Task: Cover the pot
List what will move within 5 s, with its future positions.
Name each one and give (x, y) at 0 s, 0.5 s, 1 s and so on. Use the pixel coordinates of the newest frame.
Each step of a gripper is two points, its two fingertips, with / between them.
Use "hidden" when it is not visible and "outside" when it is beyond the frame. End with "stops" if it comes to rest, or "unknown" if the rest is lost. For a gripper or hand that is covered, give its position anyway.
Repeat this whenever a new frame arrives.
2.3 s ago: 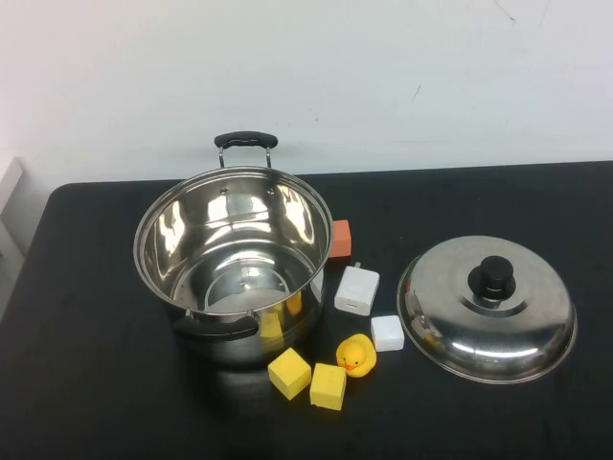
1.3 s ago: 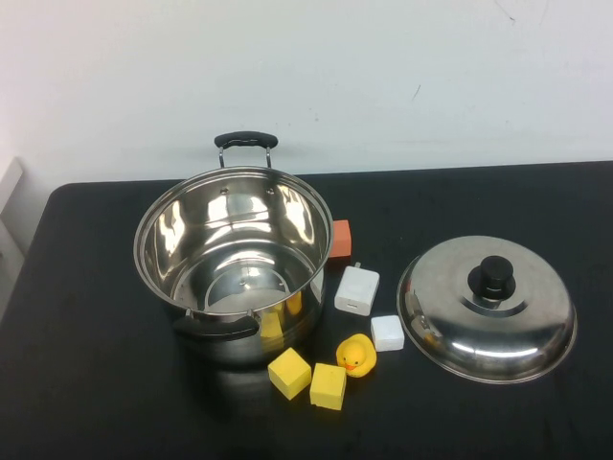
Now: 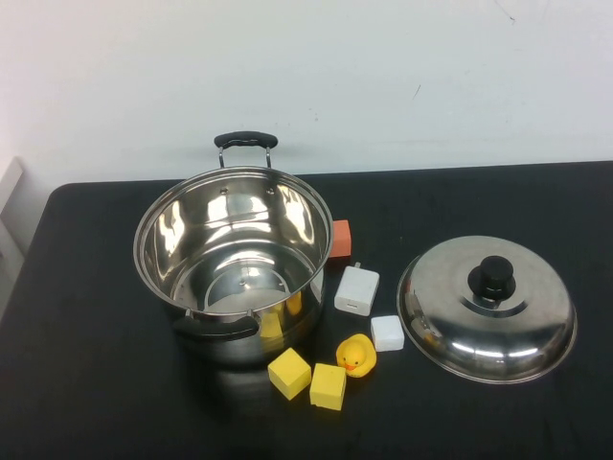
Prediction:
steel lid with black knob: (487, 309) (487, 309) (487, 309) (496, 301) (448, 270) (312, 206) (238, 204) (231, 227) (237, 231) stops
robot's right gripper: outside (553, 209)/(608, 195) (469, 270)/(509, 260) (469, 279)/(507, 271) (512, 159)/(547, 151) (291, 117)/(319, 102) (205, 166)/(233, 150) (203, 194)/(229, 176) (211, 197)/(237, 180) (214, 194)/(240, 179) (208, 200)/(235, 186)

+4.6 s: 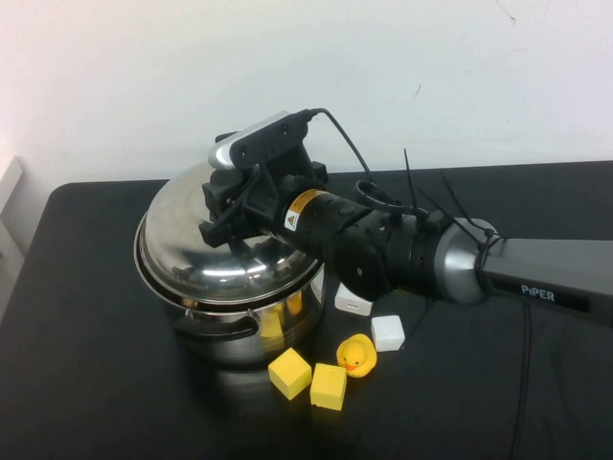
steel lid with black knob: (240, 228) (236, 232) (232, 235) (231, 239) stops
robot's right gripper: (213, 194)/(240, 179) (209, 201)/(235, 186) (210, 203)/(236, 188) (212, 207)/(238, 191) (212, 208)/(239, 192) (243, 135)/(271, 120) (421, 182)/(421, 181) outside outside outside outside

